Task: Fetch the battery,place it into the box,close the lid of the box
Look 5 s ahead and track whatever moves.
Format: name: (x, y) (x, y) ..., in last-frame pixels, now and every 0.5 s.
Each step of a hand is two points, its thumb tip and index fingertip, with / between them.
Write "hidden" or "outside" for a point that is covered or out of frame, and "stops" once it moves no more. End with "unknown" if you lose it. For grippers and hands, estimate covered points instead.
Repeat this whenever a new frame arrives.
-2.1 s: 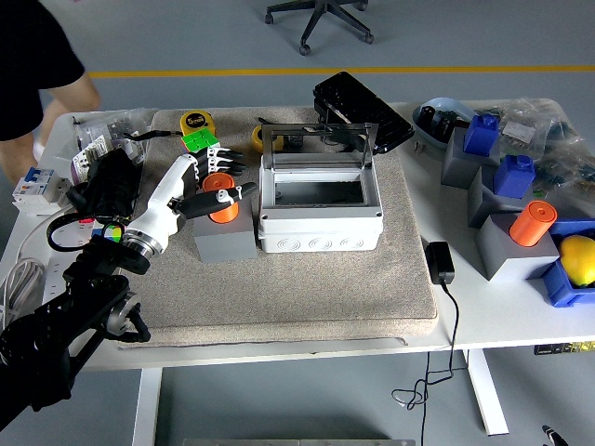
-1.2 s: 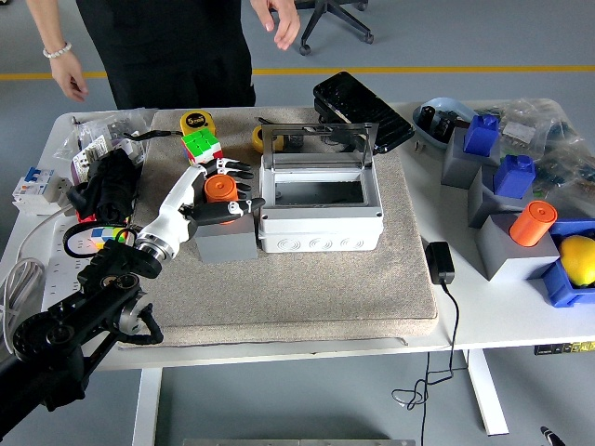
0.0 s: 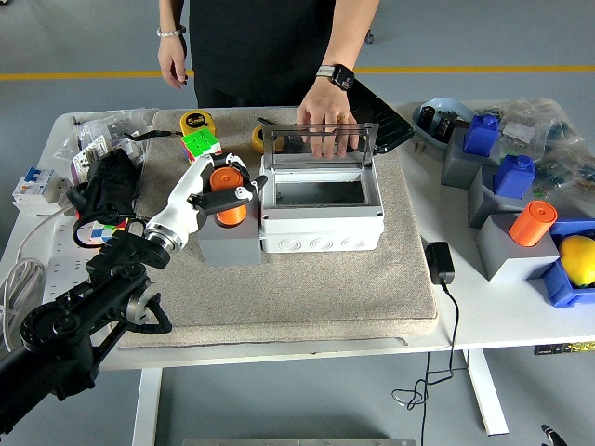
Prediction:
orange cylindrical battery: (229, 196) (261, 170) (324, 173) (336, 173) (324, 168) (294, 190) (291, 190) (287, 190) (292, 190) (302, 191) (325, 189)
left robot hand: (266, 178)/(249, 177) (306, 162)/(287, 152) (373, 184)/(360, 162) (377, 192)/(371, 163) (365, 192)/(365, 163) (363, 195)/(368, 160) (368, 190)/(372, 153) (315, 192)/(316, 159) (284, 185)/(281, 155) (308, 205)/(307, 176) (363, 196)/(362, 164)
human hand with bracelet on the left: (183, 81)/(178, 88) (179, 89)/(176, 97) (184, 90)/(179, 98) stops

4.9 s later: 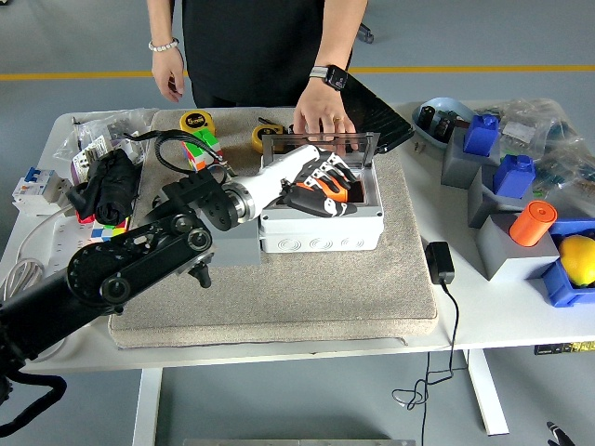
transparent hinged lid: (320, 151) (320, 151) (320, 151) (320, 153) (321, 165) (323, 182) (323, 188) stops
left robot hand: (355, 209)/(355, 179) (392, 141)/(391, 105) (364, 145)/(356, 101) (351, 164)/(340, 128) (360, 182)/(350, 156) (368, 206)/(359, 180) (384, 192)/(376, 167) (342, 136)/(334, 115) (241, 78)/(230, 63) (172, 69)/(159, 56) (148, 72)/(135, 59)
human hand with bracelet on the left: (181, 93)/(178, 101) (182, 94)/(178, 102) (184, 94)/(179, 102) (183, 94)/(178, 102) (183, 95)/(178, 102) (183, 94)/(179, 103) (185, 93)/(180, 102) (183, 81)/(180, 88) (178, 65)/(177, 72) outside outside
human hand with watch on the right: (298, 135)/(314, 154) (296, 136)/(308, 156) (296, 136)/(308, 156) (297, 136)/(308, 156) (297, 136)/(308, 156) (297, 137)/(307, 156) (297, 137)/(307, 157) (297, 136)/(308, 157) (214, 111)/(225, 128) (89, 72)/(100, 84) outside

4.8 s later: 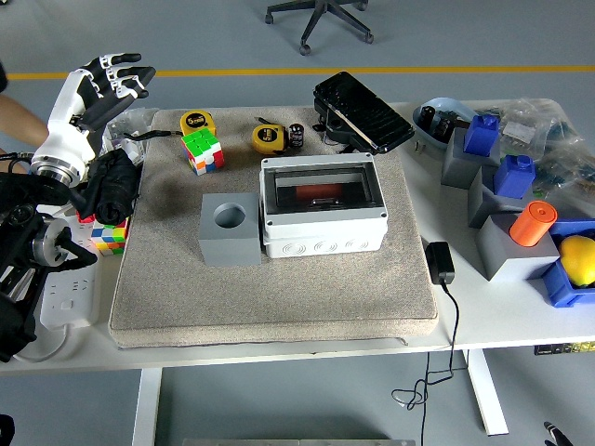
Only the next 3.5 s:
left robot hand: (154, 71)/(140, 58) (139, 73)/(126, 61) (141, 79)/(128, 68) (146, 82)/(133, 70) stops

